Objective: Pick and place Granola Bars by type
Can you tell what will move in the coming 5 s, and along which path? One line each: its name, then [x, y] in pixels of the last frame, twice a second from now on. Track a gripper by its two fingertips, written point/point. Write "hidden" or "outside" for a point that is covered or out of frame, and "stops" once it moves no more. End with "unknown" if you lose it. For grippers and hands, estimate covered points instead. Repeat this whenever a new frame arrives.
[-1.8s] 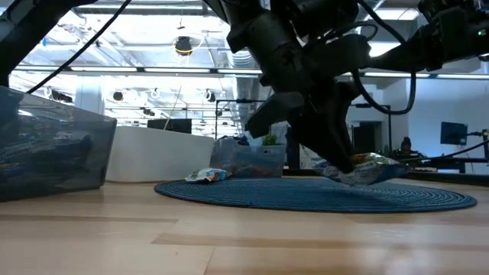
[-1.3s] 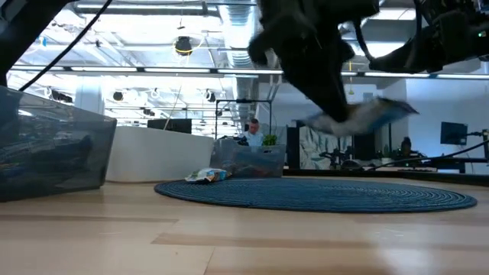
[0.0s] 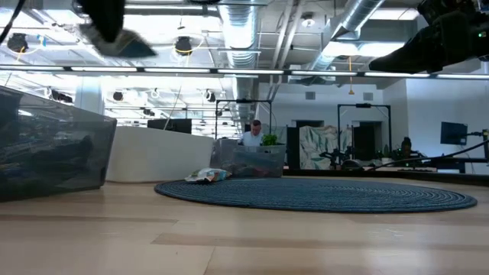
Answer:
robot's left gripper: [118, 42]/[116, 41] [42, 72]/[38, 71] [37, 94]/[31, 95] [46, 91]/[32, 93] [101, 22]/[96, 26] outside outside stops
robot's right gripper: [370, 66]/[369, 68] [370, 65]/[368, 66] [369, 64]/[368, 66] [375, 46]/[368, 49] [303, 57]/[298, 58] [233, 126]/[228, 119] [221, 158]/[215, 151] [219, 165]/[213, 158] [221, 166]/[215, 159] [212, 158]/[207, 151] [212, 151]/[212, 150]

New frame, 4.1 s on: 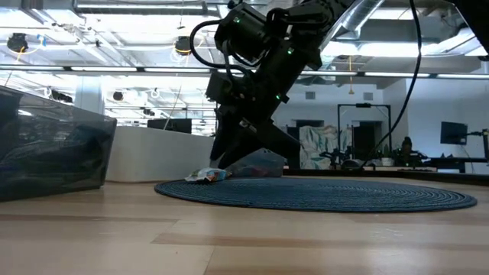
orange and teal granola bar: [209, 176] [209, 176] [209, 176] [209, 176] [209, 176] [210, 176] [217, 175] [222, 174] [225, 172] [214, 144] [184, 106]
robot's right gripper: [221, 166]/[215, 159] [212, 157]/[207, 150] [214, 152]/[212, 149] [226, 168]/[212, 148] [222, 169]/[209, 152] [220, 185]/[207, 167] [220, 182]/[212, 170] [216, 176]/[214, 173] [217, 174]/[216, 172] [212, 146]/[211, 144] [178, 104]/[178, 103]

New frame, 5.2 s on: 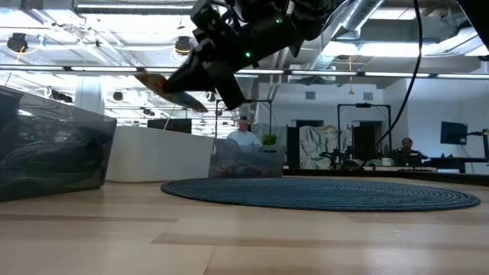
orange and teal granola bar: [170, 91] [168, 84] [167, 95] [159, 111] hidden hidden hidden hidden hidden hidden hidden
robot's left gripper: outside outside outside outside outside outside outside outside/[148, 0] [176, 13]/[187, 10] outside outside
robot's right gripper: [167, 90]/[167, 89] [165, 75]/[165, 74] [161, 88]/[161, 88] [154, 107]/[154, 105] [156, 117]/[157, 113] [200, 71]/[199, 68] [263, 30]/[256, 36] [285, 31]/[280, 37] [290, 34]/[285, 40] [286, 19]/[281, 25] outside

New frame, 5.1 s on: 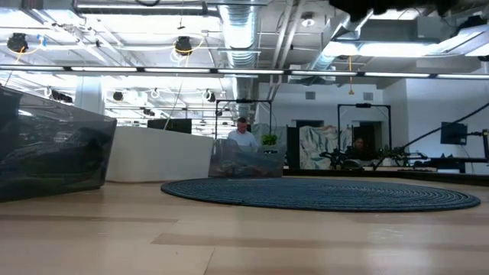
robot's left gripper: outside outside [146, 8]/[140, 1] [145, 33]/[139, 27] [133, 27]/[125, 19] [126, 18]/[116, 10] [114, 19]/[101, 11] [110, 8]/[98, 0] outside [112, 19]/[99, 13] [117, 32]/[107, 29]
robot's right gripper: outside/[326, 1] [353, 21]/[345, 28] [352, 44]/[345, 50] [359, 51]/[349, 55] [373, 31]/[362, 37] [374, 33]/[363, 39] [383, 41]/[372, 47] [397, 38]/[384, 44] [402, 28]/[389, 34] [399, 35]/[386, 41] [398, 47]/[385, 52]

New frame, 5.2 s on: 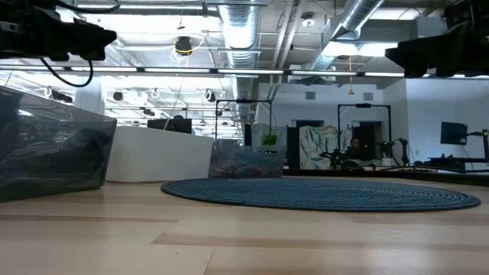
robot's left gripper: [116, 33]/[105, 30] [110, 14]/[98, 10] [123, 44]/[113, 41] [129, 60]/[122, 58] stops
robot's right gripper: [396, 49]/[384, 54] [400, 39]/[387, 45] [387, 67]/[378, 72] [382, 73]/[374, 78] stops

